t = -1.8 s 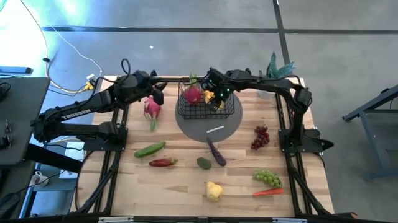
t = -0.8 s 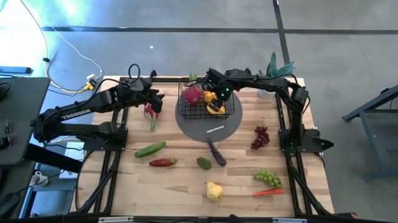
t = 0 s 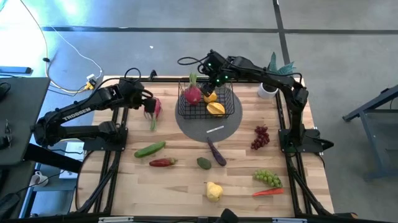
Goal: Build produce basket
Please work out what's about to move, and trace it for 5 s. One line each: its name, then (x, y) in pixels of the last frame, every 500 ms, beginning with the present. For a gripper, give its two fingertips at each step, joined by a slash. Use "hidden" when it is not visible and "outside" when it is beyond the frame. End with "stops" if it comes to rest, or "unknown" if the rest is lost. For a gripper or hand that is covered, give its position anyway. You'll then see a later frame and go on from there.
pink dragon fruit: (153, 110) (153, 110) (153, 110) (153, 110) (153, 110) (153, 109) (154, 107) (155, 107) (161, 99) (169, 90) (176, 87)
robot's left gripper: (145, 102)/(154, 104) (143, 113)/(151, 114) (145, 120)/(154, 120) (148, 121)/(157, 121) (148, 122)/(158, 122) (147, 120)/(157, 120) (150, 121)/(155, 121) (154, 122)/(154, 122) (160, 115)/(160, 115) (159, 100)/(159, 100) (163, 86)/(163, 86)
robot's right gripper: (204, 89)/(210, 83) (205, 89)/(211, 84) (205, 90)/(211, 84) (205, 90)/(211, 84) (206, 90)/(211, 84) (207, 91)/(212, 84) (206, 91)/(212, 84) (206, 90)/(212, 84) (205, 92)/(212, 86) (207, 85)/(215, 81) (208, 82)/(216, 77)

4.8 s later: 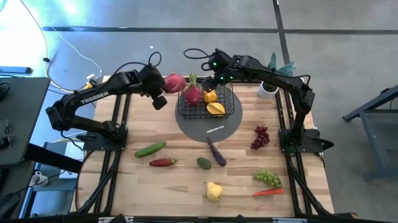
pink dragon fruit: (173, 84) (180, 92) (187, 101) (189, 103) (192, 105) stops
robot's left gripper: (162, 91)/(162, 91) (165, 86)/(165, 86) (173, 94)/(173, 94) (177, 96)/(177, 96) (181, 97)/(181, 97) (184, 96)/(182, 100) (179, 87)/(178, 94) (174, 87)/(174, 94) (170, 87)/(171, 94) (169, 101)/(169, 108) (165, 103)/(167, 110)
robot's right gripper: (208, 83)/(216, 79) (211, 78)/(219, 73) (212, 75)/(220, 71) (212, 76)/(220, 71) (212, 76)/(220, 71) (212, 76)/(220, 71) (213, 82)/(221, 77) (212, 96)/(220, 91) (214, 114)/(221, 108) (217, 133)/(224, 126) (220, 149)/(227, 139)

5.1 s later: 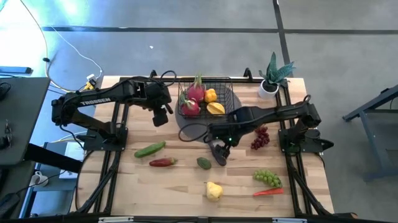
yellow pear: (214, 191) (214, 191) (214, 191) (214, 191) (214, 191) (214, 191) (214, 191) (217, 192) stops
robot's left gripper: (164, 105)/(166, 111) (162, 117)/(164, 124) (160, 126)/(160, 133) (155, 139)/(155, 146) (153, 142)/(152, 150) (153, 142)/(152, 149) (147, 139)/(147, 147) stops
robot's right gripper: (220, 153)/(227, 143) (216, 169)/(223, 159) (210, 180)/(219, 171) (203, 184)/(213, 177) (202, 187)/(212, 180) (203, 188)/(212, 180) (203, 190)/(212, 182) (208, 190)/(217, 183) (212, 188)/(215, 186) (213, 188)/(214, 187) (211, 187)/(211, 187)

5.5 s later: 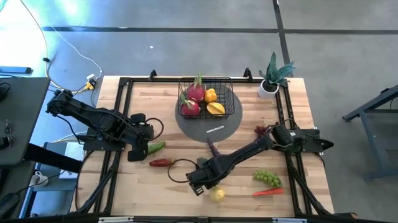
yellow pear: (217, 193) (210, 183) (208, 160) (210, 135) (217, 110) (224, 85) (221, 91) (221, 96) stops
robot's left gripper: (148, 137)/(148, 145) (149, 137)/(148, 145) (151, 131)/(150, 139) (151, 129)/(151, 136) (156, 124)/(156, 131) (157, 114)/(159, 121) (156, 109)/(159, 115) (156, 109)/(159, 115) (156, 109)/(159, 115) (156, 110)/(158, 116) (155, 107)/(158, 114)
robot's right gripper: (208, 184)/(208, 184) (200, 171)/(200, 171) (198, 148)/(198, 148) (207, 121)/(207, 121) (218, 89)/(218, 89) (221, 73)/(221, 73) (217, 80)/(217, 80) (218, 85)/(218, 85) (216, 88)/(219, 87) (215, 85)/(220, 83) (216, 83)/(220, 80)

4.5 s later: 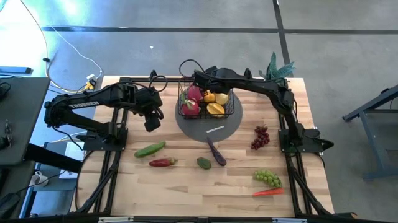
red chili pepper: (163, 162) (163, 162) (163, 162) (163, 162) (163, 162) (163, 162) (163, 162) (163, 162) (167, 161) (178, 153) (194, 132)
robot's left gripper: (156, 110)/(158, 116) (155, 108)/(158, 115) (152, 109)/(157, 116) (157, 128)/(159, 136) (159, 148)/(158, 158) (161, 155)/(160, 164) (164, 157)/(163, 166) (164, 158)/(164, 165) (168, 160)/(168, 163) (180, 154)/(180, 156) (200, 134)/(200, 136)
robot's right gripper: (215, 85)/(220, 83) (216, 84)/(220, 81) (219, 80)/(223, 77) (218, 89)/(223, 86) (213, 108)/(218, 104) (213, 115)/(217, 111) (212, 115)/(217, 111) (212, 119)/(217, 115) (214, 117)/(218, 113) (223, 104)/(228, 100) (225, 96)/(230, 92)

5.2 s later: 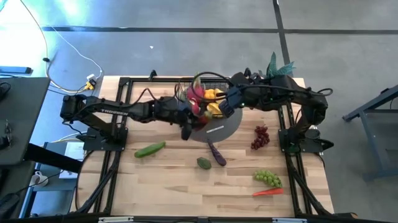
red chili pepper: (201, 122) (205, 105) (208, 98) (207, 96) (207, 97) (206, 98) (205, 102) (204, 106) stops
robot's left gripper: (205, 122)/(205, 124) (207, 104)/(208, 107) (212, 98)/(212, 100) (210, 93)/(211, 95) (208, 96)/(209, 98) (206, 95)/(208, 98) (204, 96)/(208, 100) (204, 96)/(208, 101) (204, 93)/(207, 99) (191, 94)/(193, 101) (178, 98)/(181, 106)
robot's right gripper: (226, 93)/(230, 89) (231, 82)/(236, 78) (232, 82)/(236, 77) (233, 88)/(236, 83) (228, 95)/(232, 91) (227, 101)/(230, 97) (227, 102)/(231, 99) (227, 103)/(230, 100) (223, 118)/(227, 115) (220, 134)/(226, 130) (217, 148)/(225, 142)

